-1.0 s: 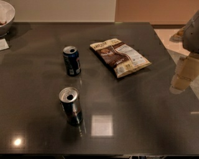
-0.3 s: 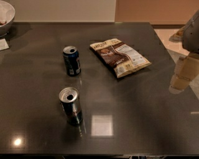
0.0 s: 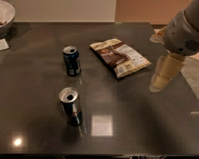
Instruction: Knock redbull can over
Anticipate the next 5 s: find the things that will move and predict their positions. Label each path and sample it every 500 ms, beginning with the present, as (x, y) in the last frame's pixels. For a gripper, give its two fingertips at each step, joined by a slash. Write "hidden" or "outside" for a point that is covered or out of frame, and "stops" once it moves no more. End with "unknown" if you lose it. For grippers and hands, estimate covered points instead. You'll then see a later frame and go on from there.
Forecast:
slim blue and silver Red Bull can: (72, 107) (72, 107) (72, 107) (72, 107) (72, 107) (72, 107) (72, 107) (72, 107) (72, 107) (73, 104) (75, 101)
robot gripper: (153, 90)/(150, 39) (135, 92)/(131, 41) (120, 99)/(116, 48) (109, 107)/(104, 55) (101, 114)/(95, 60) (93, 120)/(87, 65) (85, 125)/(79, 69) (80, 129)/(73, 73) (76, 132)/(68, 75) (72, 122)/(67, 79) (69, 112)/(66, 84)

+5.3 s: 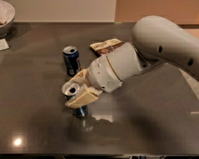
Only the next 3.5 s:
slim blue and silver Red Bull can: (76, 100) (81, 94) (86, 88) (89, 88) (92, 89) (95, 90) (95, 92) (95, 93)
robot gripper: (66, 105)/(65, 87) (71, 99)/(70, 83) (76, 93)/(75, 78) (80, 95)/(79, 79) (85, 97)/(83, 81) (88, 100)/(86, 82) (88, 102)/(86, 85) (87, 104)/(85, 87)

